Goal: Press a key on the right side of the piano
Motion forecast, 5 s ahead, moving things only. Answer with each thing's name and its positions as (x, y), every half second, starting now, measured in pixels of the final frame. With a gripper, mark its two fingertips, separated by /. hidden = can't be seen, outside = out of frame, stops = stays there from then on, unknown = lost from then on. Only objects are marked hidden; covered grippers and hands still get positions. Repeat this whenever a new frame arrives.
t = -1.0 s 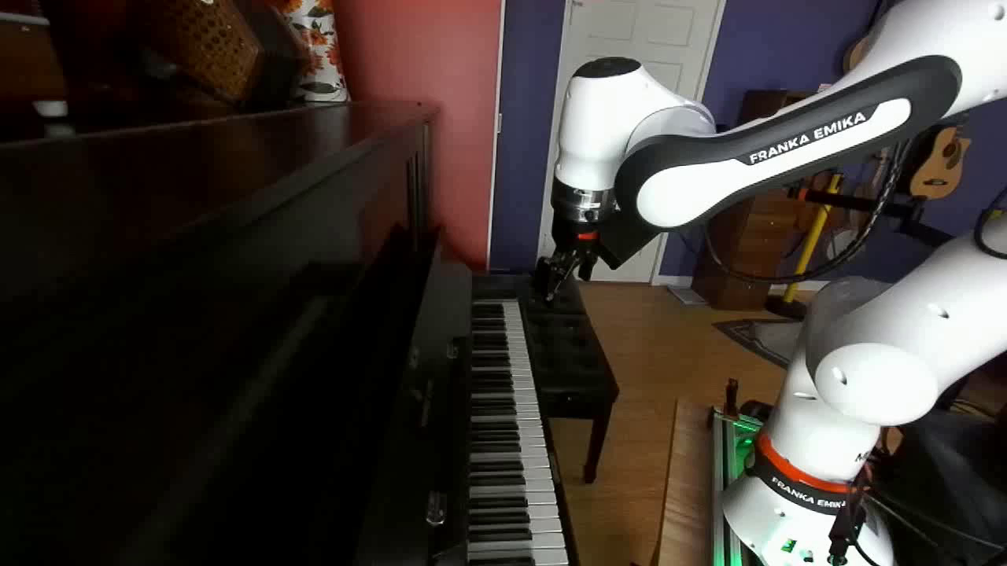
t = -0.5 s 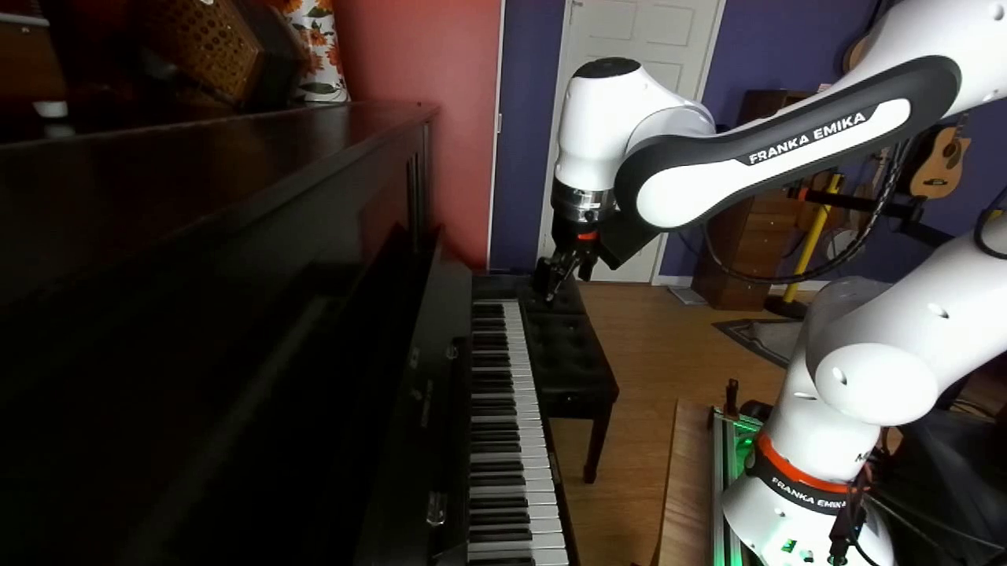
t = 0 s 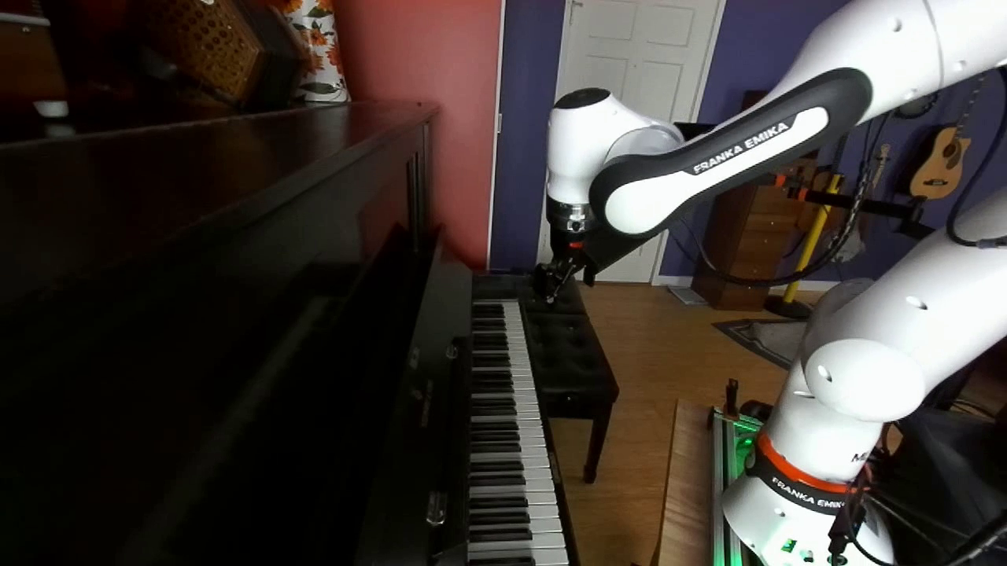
gripper: (587, 285)/(554, 308) (581, 303)/(549, 321) (576, 304)/(544, 321) (574, 307)/(541, 322) (547, 327)/(526, 337) (515, 338)/(513, 339) (507, 338)/(507, 338) stops

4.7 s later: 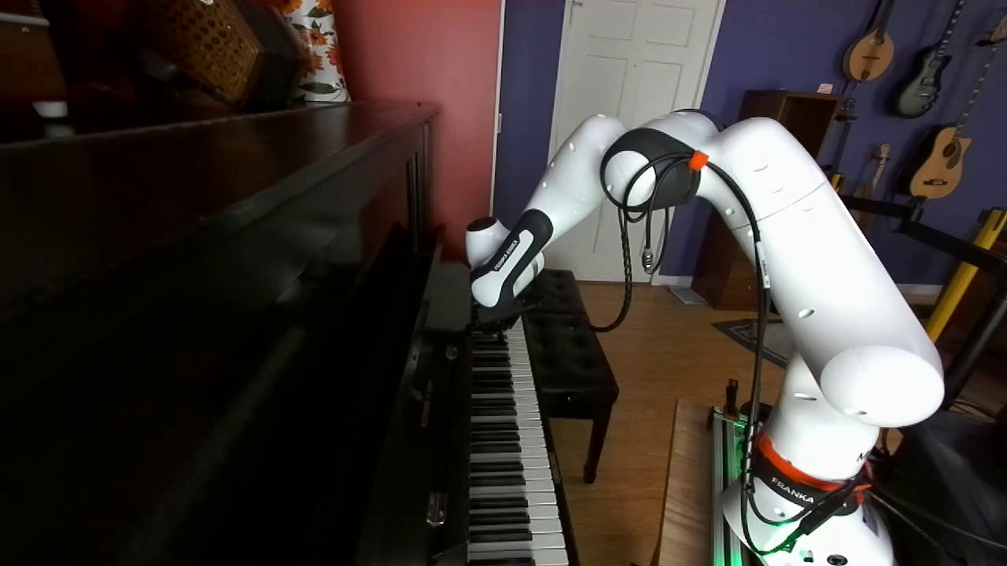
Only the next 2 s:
gripper: (502, 343)/(501, 343) (499, 331)/(496, 333) (510, 317)/(488, 324) (525, 301)/(493, 311) (541, 289)/(509, 301)

